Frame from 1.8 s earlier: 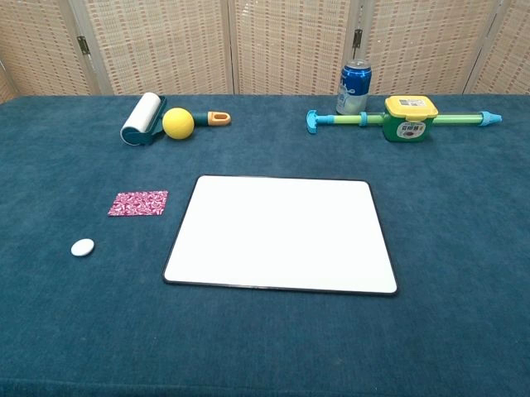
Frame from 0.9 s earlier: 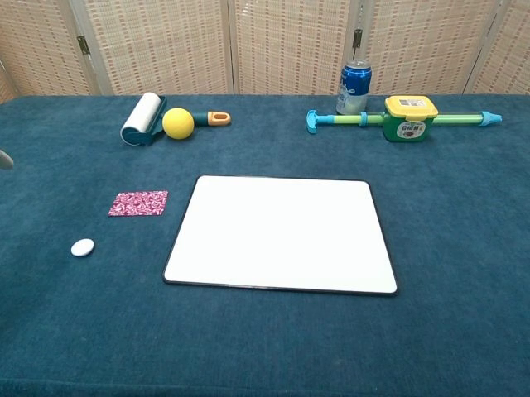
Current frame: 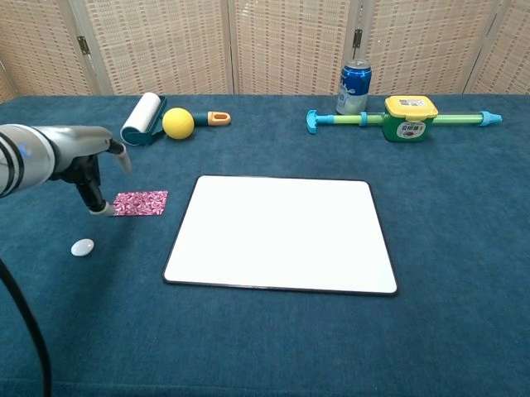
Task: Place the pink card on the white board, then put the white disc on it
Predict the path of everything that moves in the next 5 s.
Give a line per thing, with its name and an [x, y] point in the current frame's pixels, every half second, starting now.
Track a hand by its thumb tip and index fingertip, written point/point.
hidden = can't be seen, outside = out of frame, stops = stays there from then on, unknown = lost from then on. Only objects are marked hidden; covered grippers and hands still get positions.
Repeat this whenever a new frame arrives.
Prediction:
pink patterned card: [138, 203] [138, 203] [138, 203] [138, 203] [138, 203] [138, 203] [138, 204] [138, 201] [153, 192] [200, 194] [248, 215]
robot hand: [113, 211]/[129, 171] [128, 215]/[140, 177] [130, 217]/[141, 183] [131, 217]/[143, 184] [133, 217]/[143, 188] [133, 218]/[142, 190] [133, 218]/[141, 191] [132, 213]/[139, 188] [145, 203]/[152, 180] [190, 205]/[197, 180] [240, 227]/[248, 199]

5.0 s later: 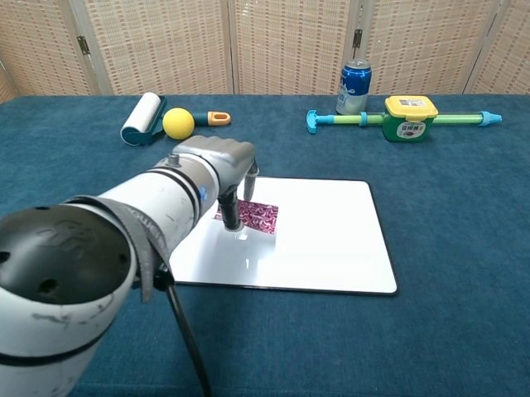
pink patterned card: [248, 215] [263, 215] [277, 218] [280, 227] stops
robot hand: [240, 227]/[248, 199] [255, 229]/[263, 198] [268, 232]/[278, 193] [215, 231]/[230, 179] [145, 254]/[161, 207] [114, 261]/[127, 226] [102, 248]/[111, 223] [96, 252]/[104, 229] [91, 257]/[97, 234] [90, 258]/[95, 237] [89, 257]/[92, 237]

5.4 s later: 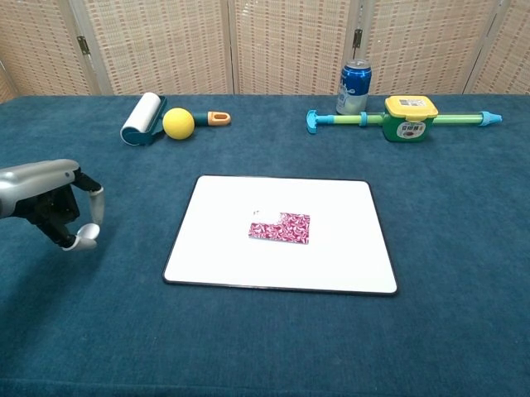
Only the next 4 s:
white disc: [88, 232] [167, 217] [238, 212] [271, 211] [293, 213] [288, 221] [283, 224] stops
robot hand: [95, 244]/[98, 224] [173, 230]/[178, 209] [243, 226]/[249, 206] [275, 224]/[281, 205] [296, 224]/[302, 207] [291, 228]/[297, 211] [285, 222]/[293, 203] [210, 197]/[236, 155] outside

